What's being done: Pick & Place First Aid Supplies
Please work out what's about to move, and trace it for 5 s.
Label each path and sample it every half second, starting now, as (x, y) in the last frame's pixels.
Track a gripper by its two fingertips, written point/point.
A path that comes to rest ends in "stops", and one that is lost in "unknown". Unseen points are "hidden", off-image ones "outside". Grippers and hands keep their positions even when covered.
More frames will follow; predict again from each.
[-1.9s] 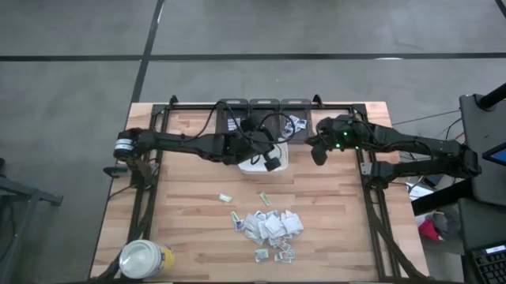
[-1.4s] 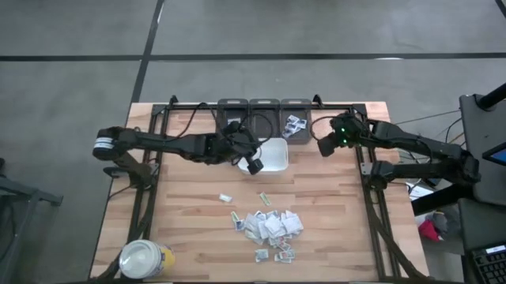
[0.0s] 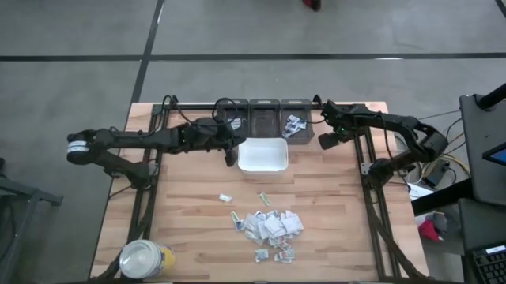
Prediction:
small blue-and-white wipe packet: hidden (338, 138) (339, 138) (341, 140) (342, 140) hidden (314, 108) (299, 115) hidden hidden hidden
robot's left gripper: (246, 139)/(246, 139) (245, 136)/(245, 136) (245, 136)/(245, 136) (245, 137)/(245, 137) (245, 137)/(245, 137) (245, 137)/(245, 137) (244, 135)/(244, 135) (239, 132)/(239, 132) (228, 137)/(228, 137) (218, 135)/(218, 135) (218, 137)/(218, 137)
robot's right gripper: (334, 143)/(341, 141) (331, 137)/(337, 134) (332, 141)/(338, 138) (336, 142)/(338, 141) (339, 143)/(339, 143) (334, 139)/(334, 139) (311, 113)/(311, 113) (295, 111)/(295, 111) (296, 115)/(296, 115) (299, 119)/(299, 119) (296, 124)/(297, 123)

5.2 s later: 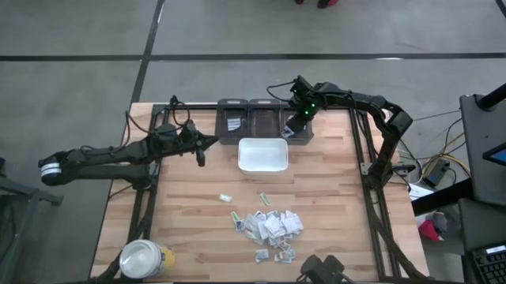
robot's left gripper: (218, 138)/(218, 138) (219, 141)/(219, 141) (221, 147)/(221, 147) (229, 157)/(229, 157) (247, 188)/(247, 188) (250, 217)/(250, 217) (242, 224)/(242, 224) (239, 225)/(241, 230) (241, 220)/(243, 225) stops
robot's right gripper: (295, 124)/(297, 122) (299, 129)/(300, 127) (312, 145)/(312, 145) (323, 150)/(323, 150) (331, 154)/(331, 154) stops

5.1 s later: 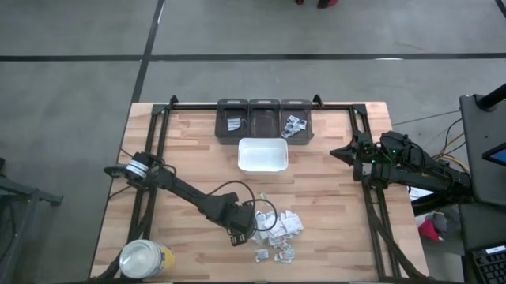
small blue-and-white wipe packet: hidden hidden hidden hidden (300, 148) (300, 144) (299, 137) (298, 134) (298, 133) (295, 128) (296, 122)
robot's left gripper: (241, 220)/(242, 225) (243, 220)/(243, 222) (249, 223)/(249, 223) (257, 219)/(257, 219) (292, 164)/(292, 164) (297, 136)/(297, 136) (295, 133)/(295, 133) (295, 134)/(295, 134) (295, 134)/(295, 134) (278, 117)/(281, 121) (246, 119)/(249, 123)
robot's right gripper: (330, 153)/(330, 153) (330, 153)/(330, 153) (330, 153)/(330, 153) (330, 155)/(330, 154) (324, 151)/(324, 151) (311, 145)/(311, 142) (302, 139)/(303, 132) (293, 140)/(295, 132) (294, 136)/(294, 136) (299, 127)/(299, 127) (299, 121)/(299, 121)

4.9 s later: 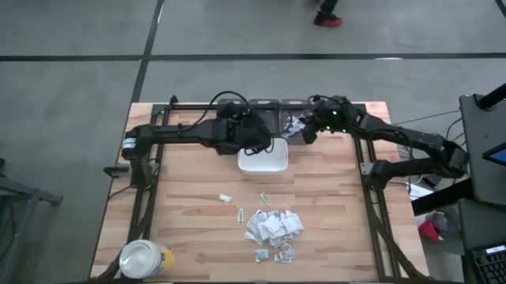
robot's left gripper: (249, 117)/(252, 121) (239, 128)/(243, 132) (225, 135)/(229, 138) (212, 135)/(215, 137) (211, 136)/(214, 139) (211, 136)/(214, 139) (211, 136)/(214, 139) (225, 145)/(227, 148) (250, 175)/(251, 180) (260, 209)/(262, 214) (256, 241)/(259, 246)
robot's right gripper: (299, 120)/(299, 120) (294, 120)/(294, 120) (292, 119)/(292, 119) (291, 122)/(291, 122) (290, 123)/(292, 120) (296, 117)/(299, 112) (308, 132)/(310, 128) (320, 145)/(321, 141) (326, 147)/(326, 145) stops

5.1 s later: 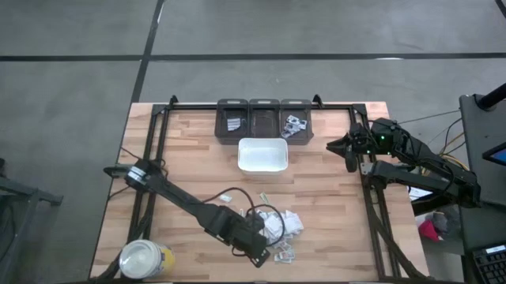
robot's left gripper: (254, 246)/(257, 250) (249, 257)/(253, 259) (254, 258)/(259, 259) (255, 256)/(259, 257) (247, 253)/(252, 254) (241, 251)/(246, 253) (239, 250)/(240, 250) (242, 254)/(242, 254) (250, 260)/(250, 260) (280, 234)/(280, 234) (290, 189)/(290, 189)
robot's right gripper: (326, 148)/(327, 146) (326, 149)/(327, 146) (326, 148)/(327, 146) (326, 148)/(327, 146) (326, 148)/(327, 146) (326, 148)/(327, 146) (326, 148)/(327, 146) (326, 148)/(327, 146) (326, 148)/(327, 146) (326, 148)/(326, 146) (320, 158)/(320, 156)

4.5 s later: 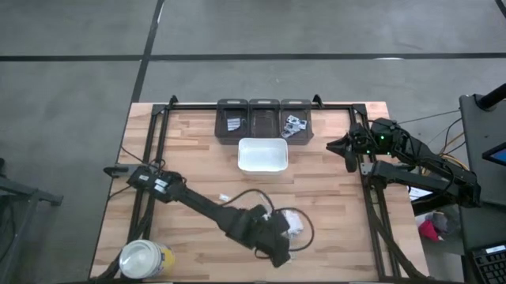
robot's left gripper: (280, 234)/(280, 234) (290, 189)/(290, 189) (294, 149)/(294, 149) (293, 145)/(293, 145) (284, 144)/(284, 144) (286, 141)/(286, 141) (291, 140)/(291, 140) (292, 140)/(292, 140) (291, 139)/(292, 139) (255, 128)/(257, 129) (247, 140)/(249, 141)
robot's right gripper: (326, 148)/(326, 146) (320, 158)/(320, 156) (310, 150)/(311, 143) (303, 145)/(304, 135) (301, 144)/(302, 135) (299, 146)/(299, 137) (298, 144)/(298, 136) (298, 141)/(298, 138) (299, 138)/(299, 138) (307, 122)/(307, 122) (299, 110)/(299, 110)

